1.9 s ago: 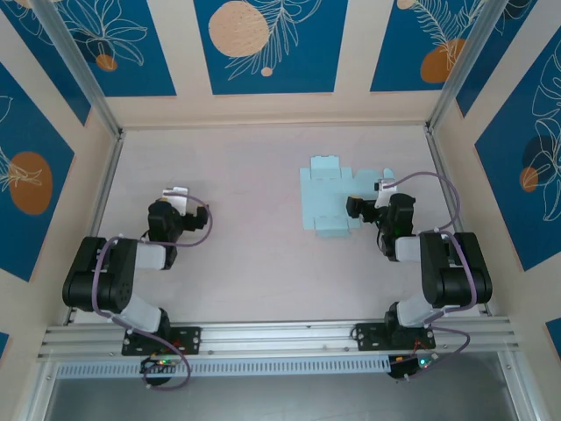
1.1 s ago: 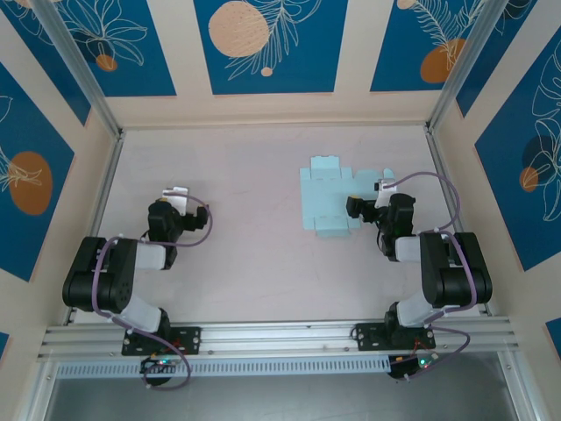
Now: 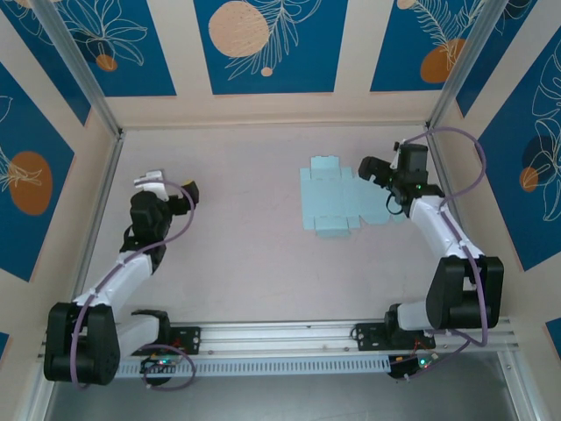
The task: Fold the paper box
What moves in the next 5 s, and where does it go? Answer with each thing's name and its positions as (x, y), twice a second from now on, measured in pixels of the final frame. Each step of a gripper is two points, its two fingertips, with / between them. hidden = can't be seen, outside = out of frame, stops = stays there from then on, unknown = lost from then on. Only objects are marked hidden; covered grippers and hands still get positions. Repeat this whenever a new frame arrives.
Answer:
light blue paper box: (349, 197) (349, 197) (349, 197) (349, 197) (331, 201) (324, 203) (323, 204) (326, 207) (325, 208) (310, 203) (298, 198)
robot's left gripper: (159, 187)/(190, 182) (227, 188)/(255, 185) (237, 188)/(265, 185) (234, 193)/(261, 187) (237, 200)/(260, 193) (242, 214)/(260, 206) (264, 234)/(280, 224) (281, 229)/(286, 225) (272, 207)/(272, 207) (260, 176)/(260, 176) (257, 176)/(257, 176)
robot's right gripper: (368, 166)/(396, 175) (392, 191)/(411, 208) (370, 201)/(391, 214) (339, 210)/(362, 219) (310, 219)/(333, 227) (298, 207)/(320, 216) (316, 186)/(337, 197) (322, 187)/(342, 199) (323, 184)/(343, 192) (318, 158)/(338, 158) (296, 155)/(313, 144)

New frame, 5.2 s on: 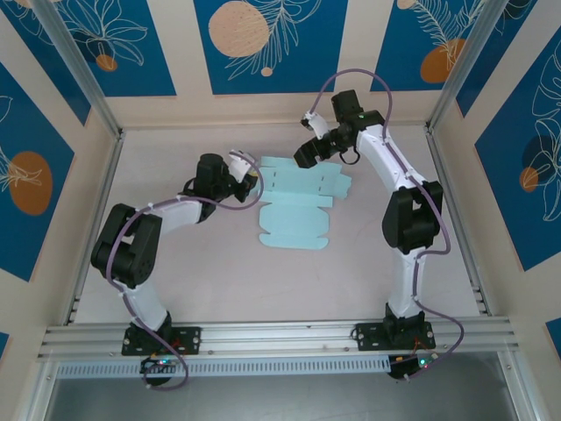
light blue paper box: (298, 197) (295, 195) (280, 201) (278, 202) (267, 203) (268, 204) (268, 205) (274, 202) (280, 199) stops
robot's left gripper: (257, 175)/(257, 175) (255, 171)/(255, 171) (250, 172)/(252, 173) (223, 156)/(240, 165) (238, 154)/(246, 171) (240, 157)/(246, 172) (246, 158)/(249, 168) (252, 167)/(252, 167) (254, 177)/(254, 177) stops
robot's right gripper: (296, 161)/(311, 150) (294, 165)/(303, 157) (292, 173)/(293, 171) (288, 175)/(289, 175) (275, 171)/(276, 170) (275, 172)/(275, 172) (274, 173)/(274, 173) (276, 176)/(278, 169) (289, 161)/(303, 152) (313, 159)/(331, 165) (292, 149)/(313, 153)

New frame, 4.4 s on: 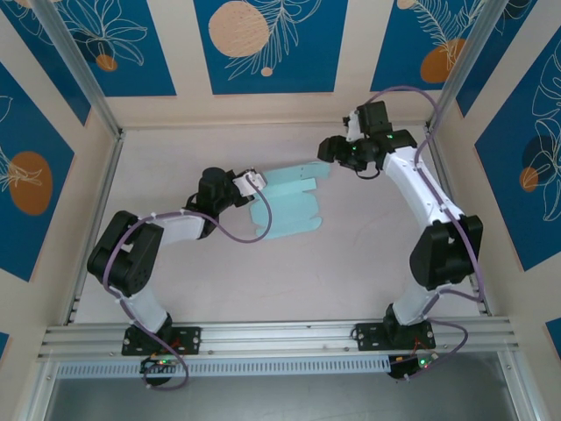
light blue paper box: (286, 197) (285, 197) (283, 197) (285, 200) (288, 204) (291, 208) (291, 209) (291, 211) (290, 209) (288, 203) (288, 198)
robot's left gripper: (255, 175)/(255, 175) (254, 174)/(254, 174) (254, 174)/(254, 174) (256, 180)/(256, 180) (258, 184)/(258, 184) (258, 183)/(261, 193) (272, 168)/(277, 182) (284, 177)/(286, 184) (287, 176)/(287, 176) (288, 173)/(288, 173) (285, 170)/(285, 170)
robot's right gripper: (321, 155)/(338, 160) (294, 149)/(314, 153) (289, 161)/(310, 167) (289, 164)/(305, 170) (293, 167)/(305, 172) (294, 171)/(303, 174) (293, 171)/(302, 174) (293, 172)/(302, 175) (297, 172)/(306, 176) (331, 180)/(338, 185) (320, 188)/(327, 193)

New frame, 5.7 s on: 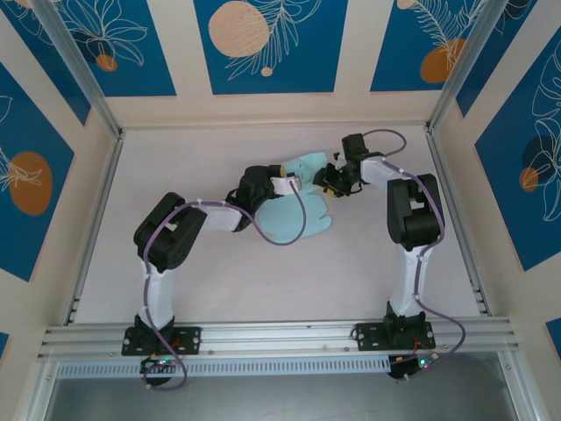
robot's right gripper: (315, 185)/(324, 190) (311, 182)/(318, 187) (303, 180)/(309, 184) (297, 179)/(303, 183) (327, 170)/(332, 174) (335, 149)/(338, 154) (316, 170)/(320, 175) (315, 171)/(319, 176) (310, 173)/(314, 176) (308, 173)/(312, 176) (303, 177)/(307, 179)

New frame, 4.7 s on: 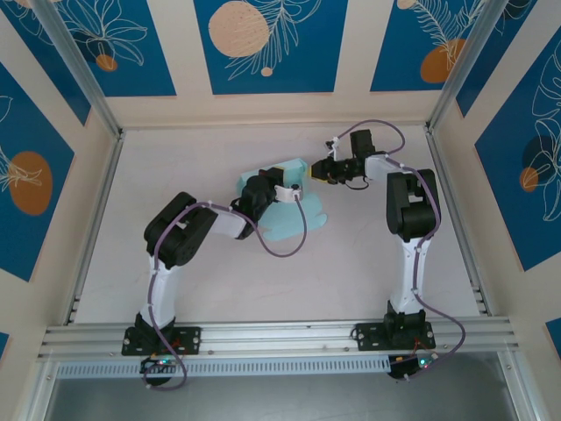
robot's left gripper: (283, 171)/(283, 171) (281, 170)/(281, 170) (279, 170)/(279, 170) (279, 170)/(279, 170) (277, 170)/(277, 170) (276, 168)/(277, 171) (259, 148)/(274, 175) (201, 156)/(231, 165) (217, 160)/(237, 159) (240, 174)/(254, 173) (243, 183)/(257, 181)
robot's right gripper: (307, 174)/(311, 176) (302, 177)/(306, 178) (296, 171)/(303, 172) (294, 174)/(302, 174) (294, 173)/(299, 172) (294, 171)/(297, 171) (299, 175)/(301, 174) stops

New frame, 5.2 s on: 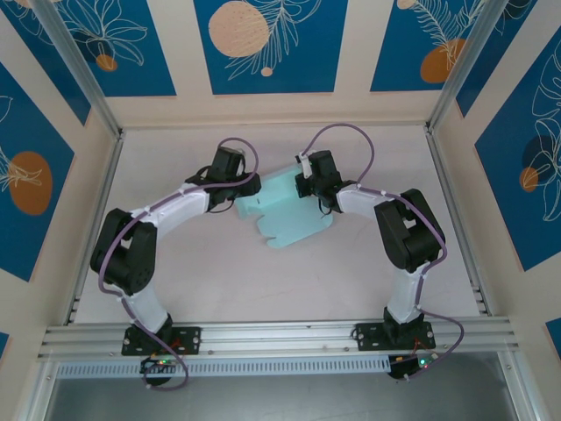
robot's left gripper: (244, 185)/(257, 183) (238, 202)/(252, 198) (235, 188)/(245, 185) (241, 185)/(245, 184) (250, 189)/(254, 187) (240, 202)/(247, 198) (245, 211)/(255, 205) (242, 213)/(259, 203) (245, 212)/(260, 203) (258, 205)/(270, 199) (253, 200)/(269, 194)

